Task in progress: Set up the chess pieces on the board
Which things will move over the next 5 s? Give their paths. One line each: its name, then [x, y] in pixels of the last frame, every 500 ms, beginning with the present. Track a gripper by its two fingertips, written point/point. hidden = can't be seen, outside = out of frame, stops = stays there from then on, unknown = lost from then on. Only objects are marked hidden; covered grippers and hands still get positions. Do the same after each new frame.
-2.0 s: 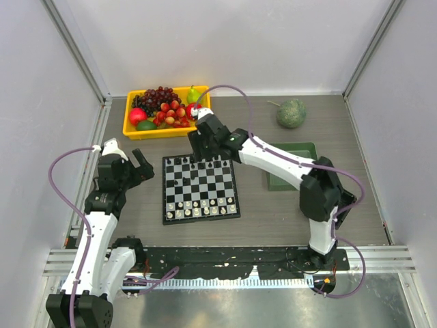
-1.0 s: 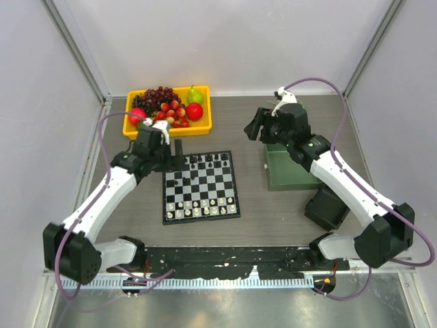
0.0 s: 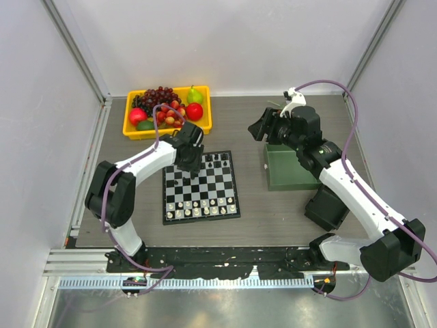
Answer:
black chess pawn: [193, 178] [193, 178] [193, 178] [192, 177] [189, 173] [186, 168] stops
robot's left gripper: [190, 170]/[198, 171] [191, 172]/[197, 173] [191, 175]/[195, 176] [192, 175]/[193, 175] [188, 169]/[189, 169] stops

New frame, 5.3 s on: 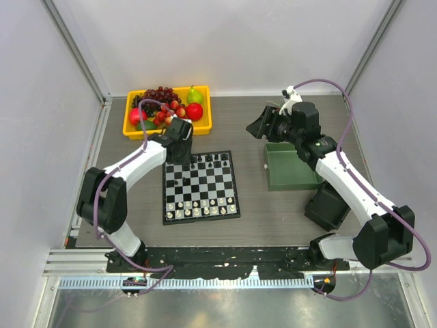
black chess pawn: [185, 180] [185, 180] [185, 180] [185, 180] [185, 180] [184, 177] [179, 170] stops
robot's left gripper: [181, 162]/[187, 163] [179, 175]/[186, 176] [181, 179]/[187, 179] [182, 179]/[187, 180] [183, 178]/[187, 178] [184, 176]/[185, 177] [178, 168]/[180, 168] stops

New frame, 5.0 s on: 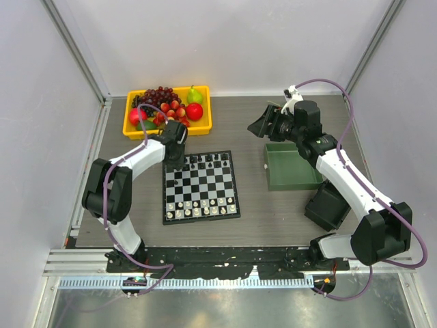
black chess pawn: [175, 182] [175, 182] [175, 182] [175, 182] [175, 182] [175, 182] [175, 182] [174, 179] [170, 168] stops
robot's left gripper: [176, 167]/[180, 167] [174, 165]/[180, 166] [169, 176]/[176, 176] [171, 177]/[178, 177] [173, 179]/[178, 179] [173, 179]/[178, 179] [175, 180]/[176, 180] [172, 177]/[174, 177] [171, 165]/[172, 165] stops

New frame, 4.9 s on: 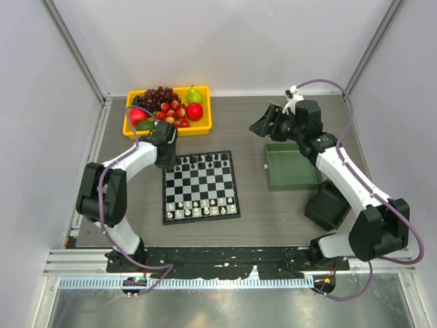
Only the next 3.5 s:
robot's left gripper: [169, 166]/[170, 166] [170, 166]/[171, 166] [169, 166]/[173, 166] [166, 165]/[172, 164] [153, 164]/[174, 162] [134, 157]/[157, 149] [125, 170]/[149, 159] [118, 172]/[142, 160]
robot's right gripper: [251, 128]/[264, 131] [251, 128]/[264, 131] [251, 128]/[264, 131] [251, 128]/[263, 131] [251, 128]/[266, 131] [269, 131]/[289, 136] [290, 134]/[313, 140] [293, 135]/[315, 141]

